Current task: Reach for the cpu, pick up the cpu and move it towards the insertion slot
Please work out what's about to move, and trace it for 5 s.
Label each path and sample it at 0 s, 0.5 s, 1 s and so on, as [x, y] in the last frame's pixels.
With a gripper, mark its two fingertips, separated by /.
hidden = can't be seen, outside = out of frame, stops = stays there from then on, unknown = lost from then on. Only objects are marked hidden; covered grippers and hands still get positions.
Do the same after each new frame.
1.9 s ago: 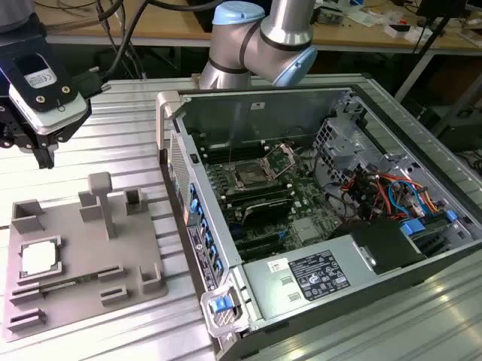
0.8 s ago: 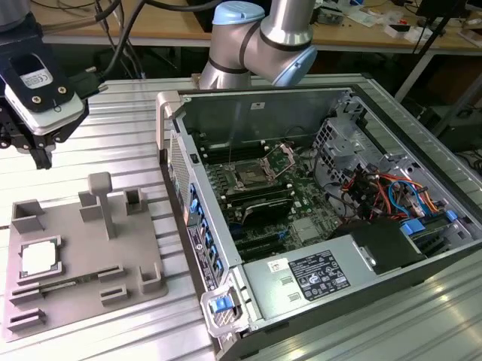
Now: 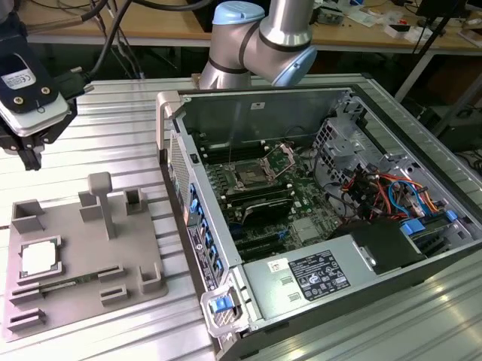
gripper: [35, 167]/[34, 167] [31, 168]/[31, 168] [29, 168]/[28, 168] [27, 169]/[27, 169] [26, 169]/[26, 169] [25, 169]/[24, 169] [24, 169]/[23, 169] [23, 170]/[22, 170] [21, 170]/[21, 170] [19, 171]/[19, 171] [17, 171]/[16, 171]

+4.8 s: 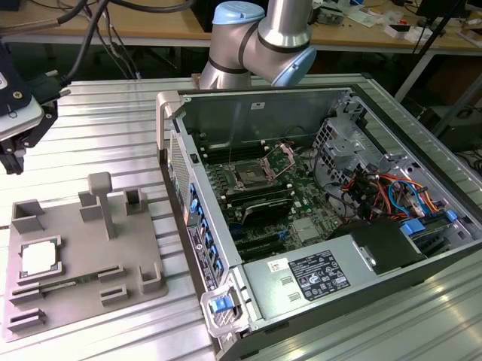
gripper: [18, 171]/[17, 171] [14, 172]/[14, 173] [14, 177]/[13, 177] [13, 184]/[12, 184] [16, 189]/[1, 192] [30, 194]/outside [41, 191]/outside [45, 189]/outside [48, 194]/outside [50, 199]/outside [50, 199]/outside

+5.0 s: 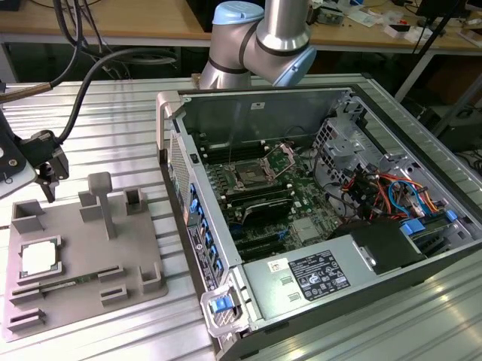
gripper: [50, 199]/outside [50, 199]/outside [51, 201]/outside [52, 204]/outside [53, 206]/outside [54, 209]/outside [56, 212]/outside [58, 218]/outside [60, 224]/outside [63, 231]/outside [64, 234]/outside

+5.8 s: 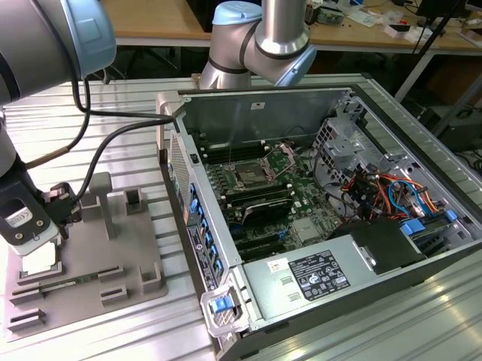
gripper: [64, 235]/outside [65, 236]/outside [65, 238]/outside [66, 240]/[1, 254] [66, 240]/[1, 254] [66, 240]/[1, 254] [66, 241]/[2, 254] [62, 243]/[7, 254] stops

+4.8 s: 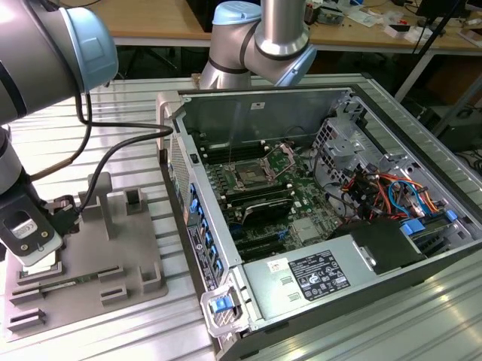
gripper: [62, 244]/[8, 255] [64, 247]/[10, 259] [64, 249]/[11, 260] [64, 249]/[11, 260] [65, 250]/[12, 261] [65, 251]/[13, 263] [63, 252]/[16, 263] [60, 253]/[20, 262] stops

